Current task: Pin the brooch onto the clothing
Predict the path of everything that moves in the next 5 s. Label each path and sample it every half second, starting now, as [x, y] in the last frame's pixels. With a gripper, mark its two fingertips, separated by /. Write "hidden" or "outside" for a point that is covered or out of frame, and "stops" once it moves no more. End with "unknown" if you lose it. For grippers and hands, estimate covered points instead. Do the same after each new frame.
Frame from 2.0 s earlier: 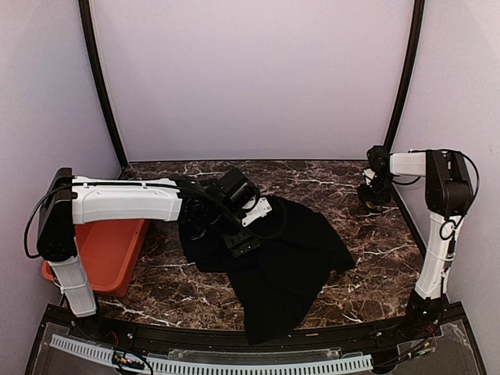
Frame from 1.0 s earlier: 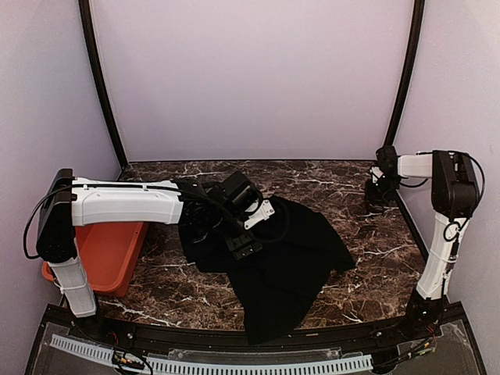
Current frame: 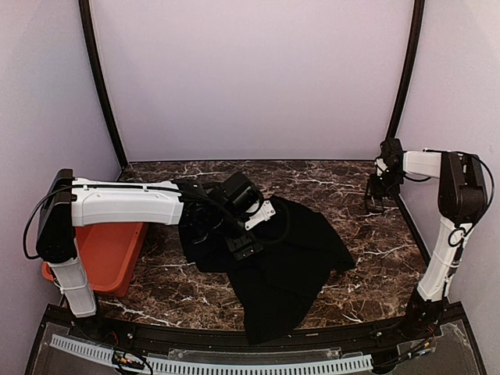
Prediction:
round white brooch: [373, 205] [373, 205] [373, 205] [373, 205] [373, 205] [372, 205] [372, 206] [371, 203] [369, 194] [356, 191] [308, 203]
robot's left gripper: [242, 219]/[258, 249] [243, 220]/[258, 251] [243, 220]/[259, 251] [244, 222]/[259, 253] [245, 223]/[259, 254] [245, 223]/[259, 254] [245, 223]/[259, 254] [245, 223]/[260, 255] [245, 223]/[259, 255] [246, 223]/[259, 255] [242, 218]/[246, 259]
robot's right gripper: [377, 194]/[378, 194] [372, 195]/[383, 195] [365, 203]/[379, 203] [366, 202]/[379, 203] [367, 201]/[379, 203] [367, 200]/[375, 202] [365, 203]/[377, 205] [367, 203]/[378, 205] [368, 201]/[378, 203] [349, 185]/[358, 186] [294, 202]/[295, 202]

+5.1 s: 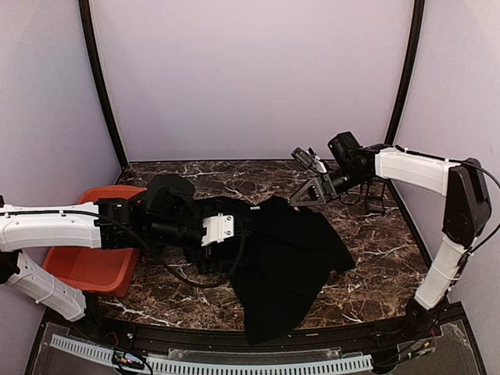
round white brooch: [295, 206] [280, 225] [278, 233] [278, 234] [278, 235] [278, 235] [279, 236] [274, 224] [270, 213] [269, 206] [267, 204]
robot's left gripper: [241, 222]/[242, 265] [246, 217]/[247, 257] [271, 213]/[269, 238] [271, 226]/[267, 245] [273, 228]/[270, 243] [274, 230]/[272, 238] [273, 235]/[273, 237] [272, 234]/[272, 237] [265, 214]/[266, 216] [265, 212]/[266, 213] [265, 209]/[265, 210]
robot's right gripper: [291, 204]/[289, 204] [279, 225]/[273, 224] [276, 233]/[270, 232] [276, 234]/[270, 232] [275, 235]/[270, 234] [275, 237]/[269, 235] [275, 238]/[270, 237] [281, 225]/[276, 221] [297, 220]/[296, 208] [283, 216]/[281, 203] [273, 213]/[271, 204]

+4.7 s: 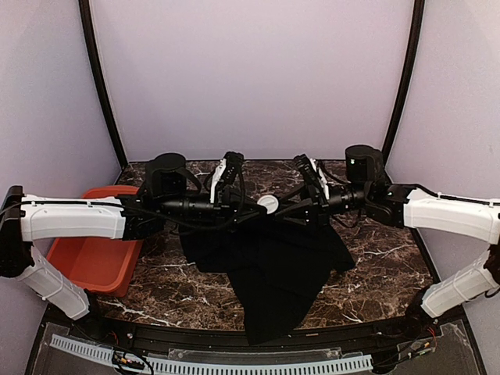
robot's left gripper: [265, 209]/[265, 211] [265, 209]/[265, 210] [264, 209]/[264, 210] [263, 208]/[264, 209] [264, 208]/[264, 209] [264, 209]/[264, 210] [263, 209]/[264, 210] [261, 203]/[263, 214] [254, 192]/[262, 210] [257, 200]/[264, 213] [259, 201]/[261, 206]
robot's right gripper: [276, 218]/[274, 207] [271, 208]/[270, 203] [269, 211]/[268, 206] [269, 211]/[268, 207] [269, 211]/[269, 207] [270, 211]/[269, 208] [269, 209]/[268, 209] [268, 208]/[268, 208] [275, 202]/[275, 202] [268, 210]/[268, 210] [269, 208]/[269, 208]

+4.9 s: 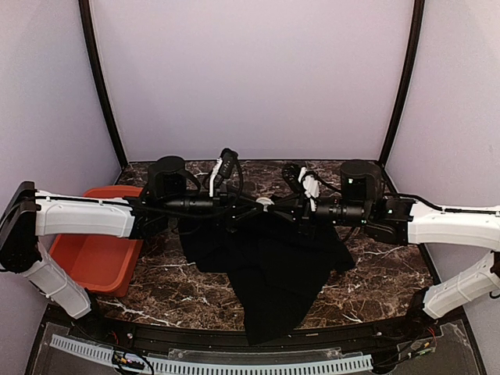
round white brooch: [265, 204] [265, 203] [264, 203] [261, 199] [257, 195] [257, 194] [258, 194] [257, 194] [256, 195] [256, 192] [256, 189]
robot's left gripper: [259, 202]/[261, 207] [259, 201]/[262, 206] [260, 202]/[261, 204] [258, 202]/[259, 203] [255, 200]/[258, 205] [232, 162]/[236, 177] [239, 182]/[247, 191] [245, 189]/[251, 194] [247, 190]/[251, 194] [251, 192]/[251, 192] [251, 190]/[252, 191]
robot's right gripper: [268, 209]/[268, 209] [269, 207]/[269, 207] [267, 208]/[267, 208] [265, 206]/[265, 206] [260, 203]/[260, 203] [261, 197]/[261, 197] [260, 199]/[260, 199] [259, 199]/[259, 199] [258, 199]/[258, 199] [258, 198]/[258, 198] [257, 194]/[257, 194]

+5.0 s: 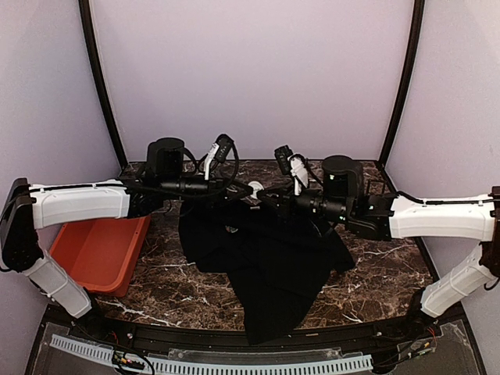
robot's left gripper: [251, 191]/[252, 192] [250, 196]/[252, 198] [247, 191]/[253, 201] [233, 165]/[237, 181] [244, 187]/[248, 191] [248, 190]/[249, 191] [250, 193]/[251, 193] [247, 188]/[250, 192] [227, 165]/[229, 179] [240, 183]/[244, 189] [243, 178]/[246, 181]

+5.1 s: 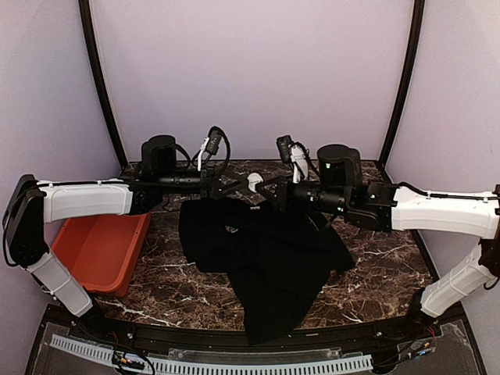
round white brooch: [255, 182] [258, 204] [260, 225] [254, 211] [248, 198] [250, 199] [252, 198] [253, 196] stops
robot's left gripper: [244, 180]/[248, 183] [246, 178]/[241, 185] [246, 178]/[233, 187] [251, 192]/[241, 204] [250, 194]/[247, 202] [250, 193]/[248, 199] [250, 193]/[249, 197] [251, 195]/[251, 196] [253, 194]/[254, 194] [255, 195]/[256, 196] [256, 197]/[256, 198]
robot's right gripper: [257, 187]/[257, 187] [260, 217]/[260, 217] [264, 228]/[264, 228] [254, 184]/[254, 184] [249, 202]/[249, 202] [255, 201]/[255, 201] [258, 199]/[258, 199] stops

